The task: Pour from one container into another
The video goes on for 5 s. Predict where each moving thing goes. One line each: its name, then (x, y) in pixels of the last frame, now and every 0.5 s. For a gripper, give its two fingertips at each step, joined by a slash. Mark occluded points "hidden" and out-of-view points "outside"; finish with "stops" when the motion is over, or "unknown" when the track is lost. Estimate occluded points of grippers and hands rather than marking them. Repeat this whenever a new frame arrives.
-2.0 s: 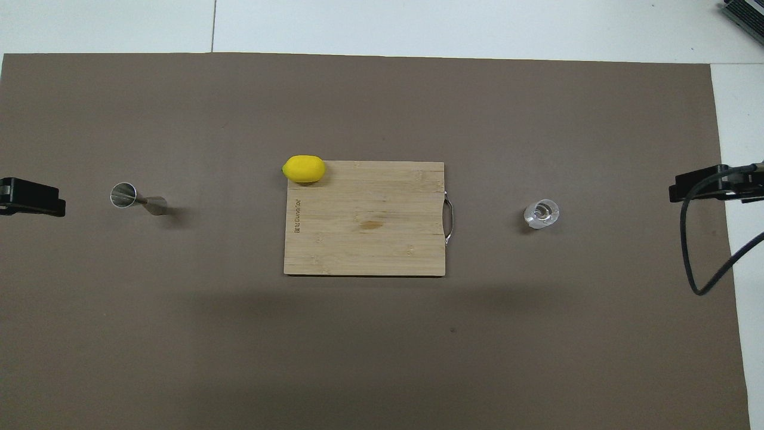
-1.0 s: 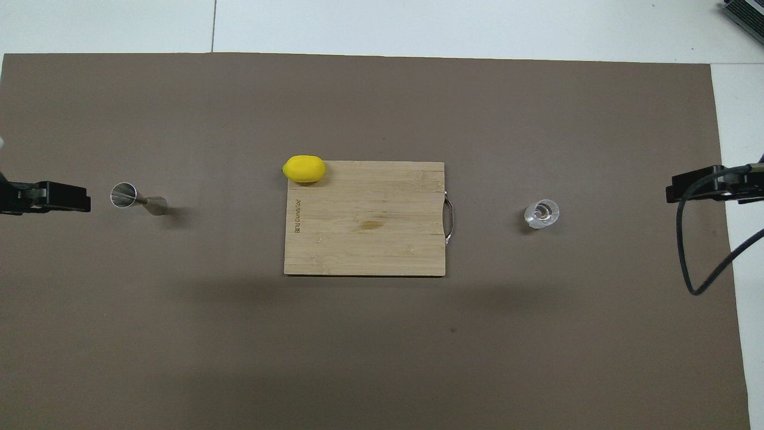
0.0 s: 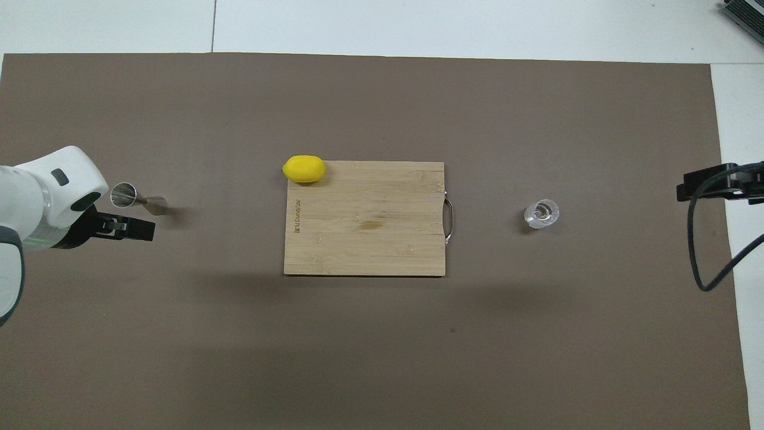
robot's left gripper: (147, 230)/(92, 226) (181, 249)/(128, 234) (126, 250)/(95, 214) (99, 243)/(81, 206) (88, 231)/(81, 193) (82, 213)/(81, 172) (90, 206)/(90, 168) (108, 211)/(105, 171) (113, 212)/(106, 169) (121, 215)/(112, 172) (129, 215)/(120, 171)

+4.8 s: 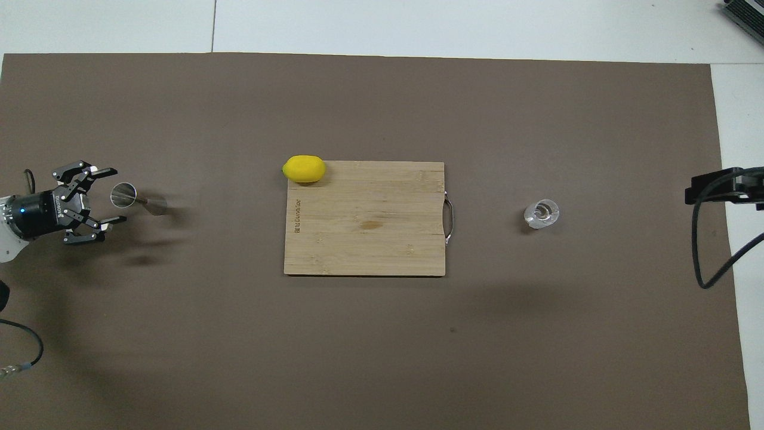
metal jigger: (137, 199) (137, 199) (137, 199) (137, 199) (141, 199) (143, 200) (146, 201) (160, 201) (171, 208) (220, 216) (269, 211)
robot's left gripper: (126, 216)/(118, 172) (131, 214)/(124, 174) (132, 209)/(126, 178) (135, 208)/(130, 180) (157, 207)/(154, 179) (152, 201)/(150, 182) (152, 197)/(151, 186) (171, 197)/(172, 186) (186, 204)/(186, 192) (264, 212)/(263, 200) (317, 203)/(315, 192)
robot's right gripper: (758, 200)/(691, 194) (736, 206)/(675, 194) (675, 237)/(643, 208) (631, 228)/(622, 182) (616, 229)/(614, 179) (600, 232)/(596, 190) (589, 240)/(585, 198) (582, 241)/(578, 199) (566, 240)/(565, 199) (552, 230)/(552, 190) (543, 226)/(544, 187)

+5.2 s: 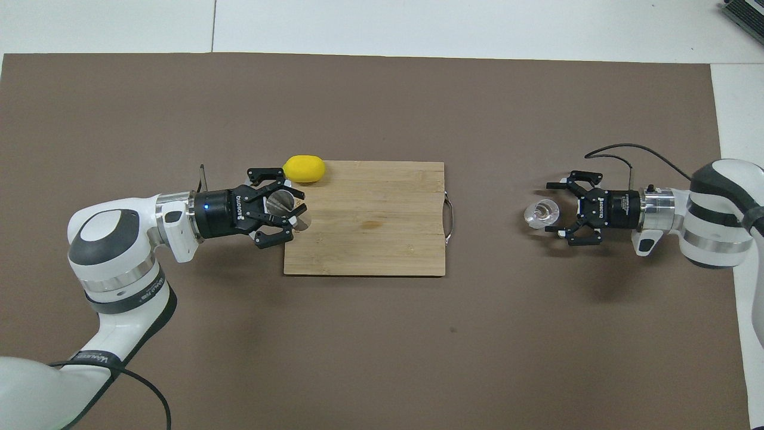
metal jigger: (288, 209) (361, 216) (387, 217) (397, 211) stops
small clear glass: (541, 214) (541, 213) (540, 210) (538, 202) (531, 189) (515, 182) (498, 181) (483, 179) (467, 178) (451, 182) (436, 187)
robot's left gripper: (341, 202)/(339, 191) (397, 212)/(393, 201) (414, 213)/(409, 203) (422, 199)/(417, 189) (423, 201)/(418, 191) (422, 201)/(417, 191) (424, 211)/(408, 183) (421, 218)/(399, 178) (405, 216)/(383, 177) (404, 227)/(383, 188) (393, 241)/(373, 201)
robot's right gripper: (542, 227)/(543, 187) (536, 225)/(537, 189) (532, 221)/(533, 195) (531, 214)/(532, 193) (523, 202)/(523, 179) (507, 195)/(506, 170) (488, 196)/(486, 171) (478, 195)/(476, 170) (461, 194)/(458, 168) (445, 199)/(441, 173) (433, 205)/(429, 180)

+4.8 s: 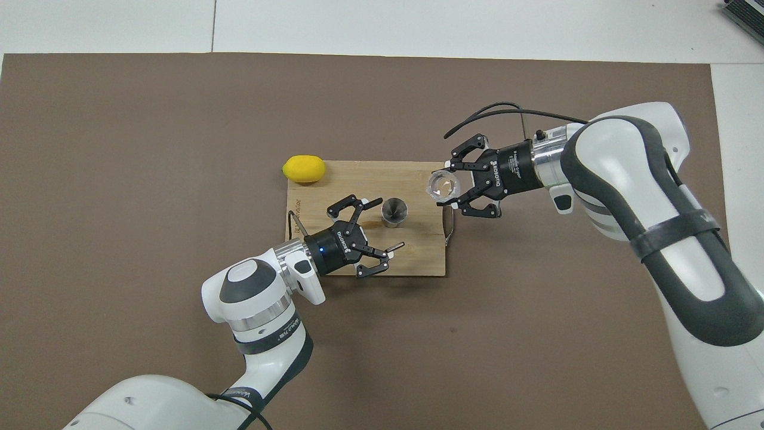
small clear glass: (442, 185) (428, 189) (424, 193) (421, 197) (418, 197) (416, 197) (414, 197) (412, 198) (413, 202) stops
robot's left gripper: (402, 239)/(381, 199) (371, 244)/(352, 204) (308, 247)/(293, 204) (242, 263)/(234, 216) (149, 274)/(149, 224) (87, 262)/(96, 211) (38, 258)/(54, 204) (24, 262)/(37, 199) (66, 265)/(62, 203) (117, 262)/(76, 223) (112, 258)/(60, 234)
robot's right gripper: (439, 202)/(434, 176) (426, 205)/(421, 179) (423, 206)/(419, 180) (420, 213)/(414, 188) (420, 214)/(414, 189) (419, 211)/(413, 186) (418, 211)/(411, 186) (418, 209)/(412, 184) (419, 216)/(412, 191) (422, 218)/(414, 193) (417, 222)/(409, 197)

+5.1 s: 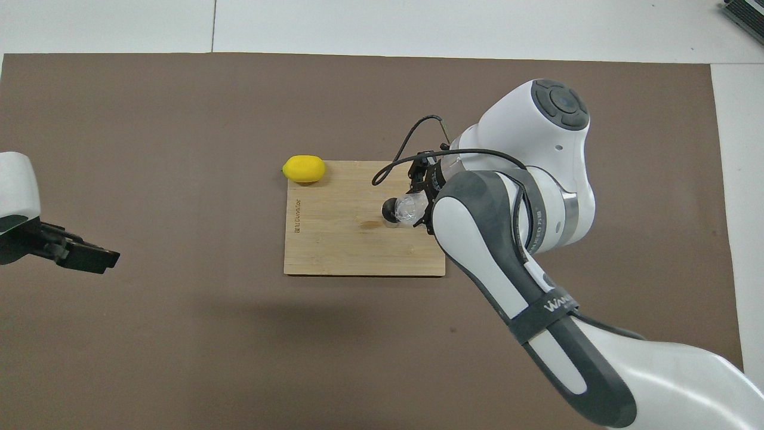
small clear glass: (411, 208) (410, 207) (408, 209) (408, 210) (407, 211) (406, 211) (407, 210) (409, 201) (426, 186) (459, 164) (520, 147)
robot's left gripper: (111, 258)/(59, 235) (84, 257)/(28, 244) (87, 242)/(27, 239) (100, 210)/(43, 207) (97, 198)/(38, 198) (91, 201)/(30, 205) stops
robot's right gripper: (418, 222)/(409, 197) (417, 221)/(409, 197) (418, 222)/(409, 197) (419, 222)/(411, 197) (416, 224)/(408, 199) (416, 223)/(408, 199) (419, 220)/(411, 195) (417, 214)/(411, 189) (438, 196)/(433, 170) (466, 176)/(464, 150) (507, 163)/(509, 137)

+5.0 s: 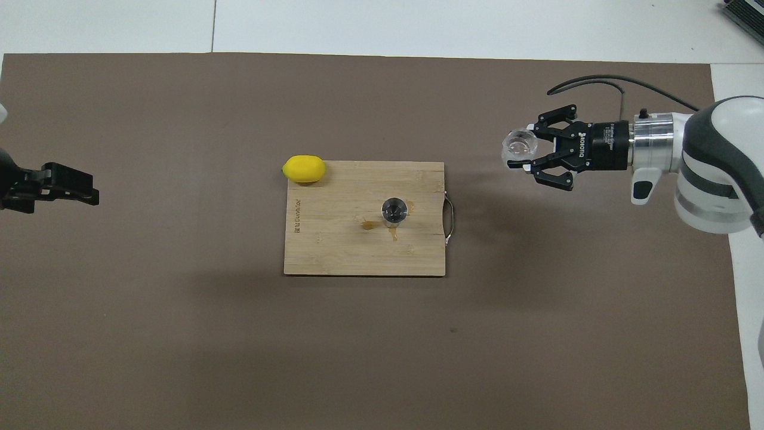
small clear glass: (519, 147) (529, 159) (542, 189) (531, 198) (518, 205) stops
robot's right gripper: (505, 163)/(508, 137) (518, 179)/(520, 156) (531, 199)/(534, 177) (517, 211)/(518, 189) (509, 216)/(511, 193) (511, 214)/(513, 192) (509, 215)/(510, 193) (509, 223)/(511, 187) (528, 224)/(525, 181) (578, 238)/(557, 197) (652, 218)/(608, 188)

